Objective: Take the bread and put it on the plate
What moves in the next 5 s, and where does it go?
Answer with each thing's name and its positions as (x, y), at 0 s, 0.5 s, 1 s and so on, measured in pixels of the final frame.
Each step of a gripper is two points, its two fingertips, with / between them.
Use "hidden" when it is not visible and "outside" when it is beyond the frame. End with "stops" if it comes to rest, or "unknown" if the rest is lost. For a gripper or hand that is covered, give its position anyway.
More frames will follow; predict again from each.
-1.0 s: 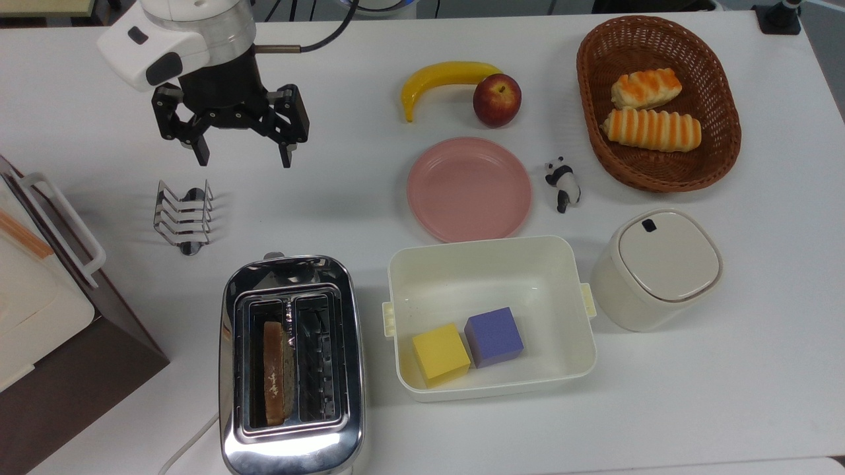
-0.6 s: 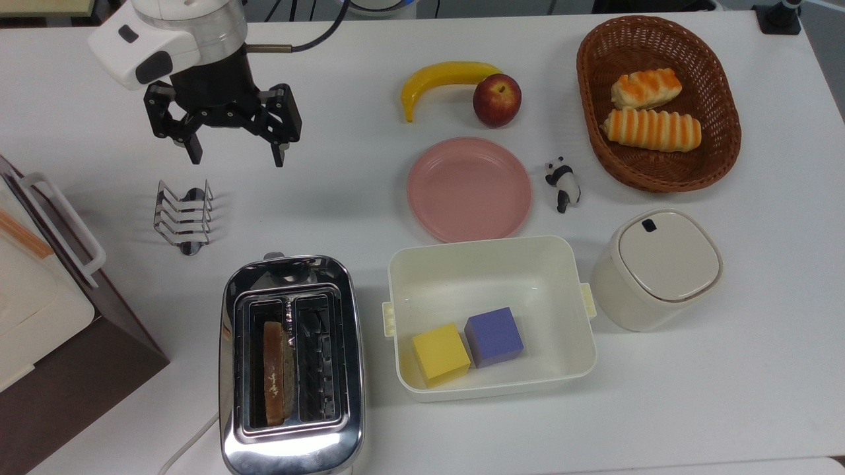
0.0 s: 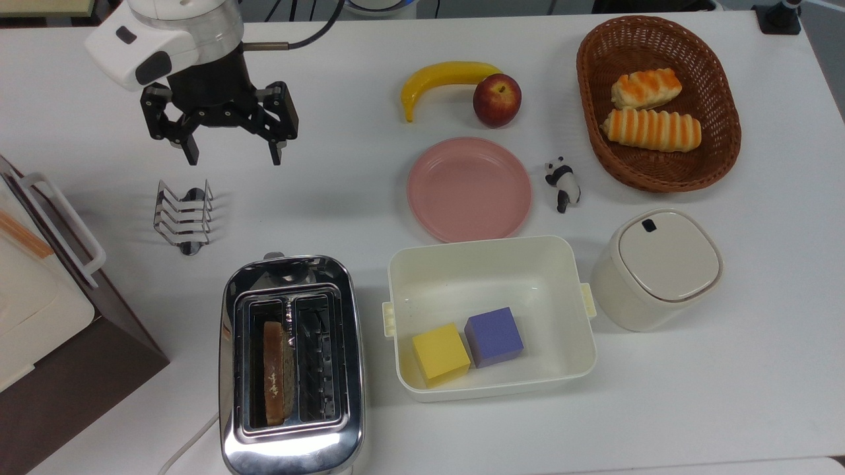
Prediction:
slice of bread: (284, 367) (284, 367) (284, 367) (284, 367) (284, 367) (284, 367) (284, 367) (283, 368) (281, 368) (276, 369) (262, 367)
gripper: (199, 161)/(274, 161) (204, 162)/(280, 161) (200, 185)/(277, 185) (214, 242)/(290, 246) (221, 292)/(297, 300) (226, 314)/(302, 322) (258, 336)/(319, 342) (271, 344)/(285, 346) (273, 345)/(281, 346) (270, 343)/(278, 345) (261, 339)/(269, 340)

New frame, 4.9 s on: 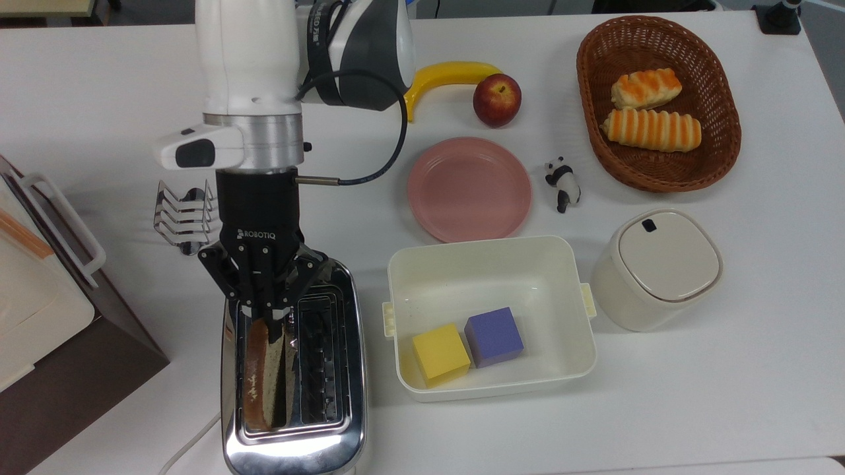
slice of bread: (268, 369) (239, 359) (214, 299) (286, 213) (353, 162) (402, 168) (434, 177) (459, 196) (478, 209) stops
gripper: (265, 340)/(273, 341) (237, 316)/(246, 317) (198, 247)/(208, 248) (273, 169)/(282, 169) (346, 129)/(354, 128) (408, 140)/(416, 138) (426, 163)/(433, 162) (444, 166)/(459, 162) (440, 168)/(499, 151) (384, 155)/(450, 144) (290, 134)/(362, 131)

